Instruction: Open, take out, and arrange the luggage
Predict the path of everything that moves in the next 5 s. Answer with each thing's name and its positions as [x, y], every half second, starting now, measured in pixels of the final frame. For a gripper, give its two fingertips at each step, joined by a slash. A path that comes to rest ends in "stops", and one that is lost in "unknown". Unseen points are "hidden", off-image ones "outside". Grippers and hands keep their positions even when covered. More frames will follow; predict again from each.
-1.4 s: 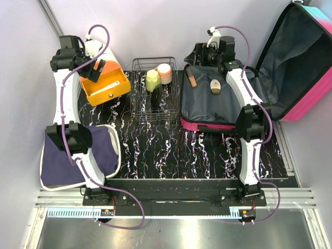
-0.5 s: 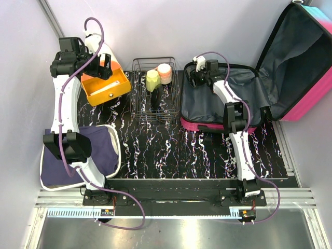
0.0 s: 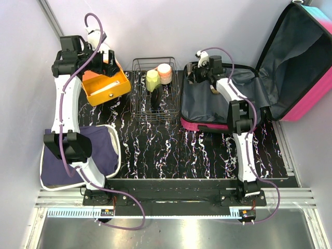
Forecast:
peach cosmetic bottle with gray cap: [190, 73] [178, 69] [167, 65] [153, 63] [126, 73] [103, 81] hidden hidden hidden hidden hidden
yellow drawer: [106, 87] [106, 87] [106, 87] [106, 87] [106, 87] [106, 87] [106, 87] [106, 87] [105, 84] [102, 79] [102, 78]
left gripper: [103, 52]/[112, 51] [123, 55]/[128, 56] [143, 58]/[143, 61] [154, 62]/[151, 66] [127, 73]/[128, 73] [105, 84]/[110, 80] [106, 91]/[112, 87] [107, 98]/[111, 95] [105, 95]/[108, 93] [101, 82]/[105, 80] [98, 70]/[103, 68]
right gripper: [187, 78]/[193, 81] [176, 75]/[180, 75] [164, 72]/[168, 69] [156, 70]/[159, 65] [162, 70]/[172, 70] [167, 70]/[182, 75] [167, 70]/[182, 75] [167, 71]/[182, 76] [167, 72]/[183, 77] stops

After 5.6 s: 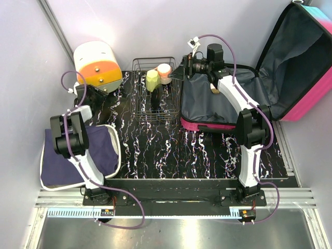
white bottle with tan cap: [215, 86] [215, 86] [215, 86] [215, 86] [215, 86] [215, 86] [215, 86] [215, 86] [215, 86] [197, 79] [166, 79]
gray-green drawer: [105, 87] [104, 86] [104, 87] [107, 92] [109, 94] stops
left gripper: [107, 93]/[105, 96] [105, 88]/[106, 90] [106, 89]/[107, 92] [108, 94]/[113, 98] [98, 82]/[116, 91] [100, 74]/[116, 84] [100, 69]/[114, 78] [99, 66]/[114, 75] [101, 60]/[117, 70] [111, 54]/[130, 69] [120, 57]/[141, 77]
right gripper: [168, 76]/[183, 80] [170, 72]/[184, 75] [170, 73]/[184, 76] [173, 76]/[186, 78] [189, 74]/[198, 76] [205, 79]/[212, 79] [207, 87]/[217, 86] [210, 89]/[219, 88] [211, 88]/[218, 88] [195, 83]/[202, 84] [167, 85]/[174, 85]

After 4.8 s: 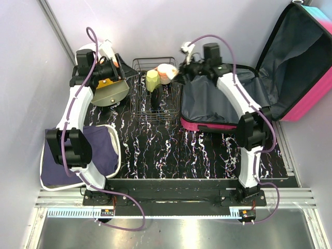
white bottle with tan cap: [173, 74] [153, 88] [144, 94] [134, 94] [111, 90] [105, 90] [110, 94] [110, 94] hidden hidden hidden
gray-green drawer: [109, 94] [109, 94] [109, 94] [109, 94] [109, 94] [109, 94] [109, 94] [109, 94] [105, 88] stops
left gripper: [117, 54]/[138, 73] [126, 63]/[146, 83] [128, 70]/[144, 88] [123, 81]/[133, 90] [104, 86]/[109, 89] [99, 86]/[103, 89] [86, 79]/[97, 94] [109, 104]/[114, 102] [111, 99]/[115, 97] [114, 93]/[120, 90] [118, 87]/[127, 83]
right gripper: [172, 80]/[180, 81] [156, 95]/[163, 93] [150, 100]/[159, 98] [151, 100]/[163, 101] [156, 100]/[170, 103] [161, 98]/[174, 102] [161, 95]/[173, 99] [162, 96]/[174, 101] [164, 97]/[176, 102] [170, 94]/[181, 99] [177, 88]/[187, 95]

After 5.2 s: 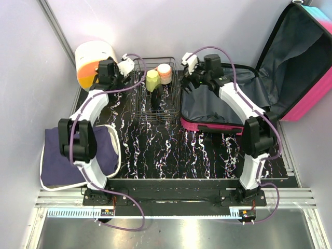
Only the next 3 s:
white basket with navy cloth: [80, 157] [80, 157] [80, 157] [81, 157] [81, 156] [89, 131] [91, 128]
left gripper: [120, 85]/[130, 79] [120, 66]/[127, 72] [124, 88]/[124, 107] [111, 109]/[112, 125] [102, 133]/[107, 141] [108, 111]/[112, 119] [98, 74]/[107, 75]
right gripper: [181, 86]/[190, 93] [195, 85]/[202, 93] [202, 105]/[208, 112] [204, 113]/[212, 120] [204, 114]/[211, 121] [203, 111]/[211, 118] [204, 99]/[212, 107]

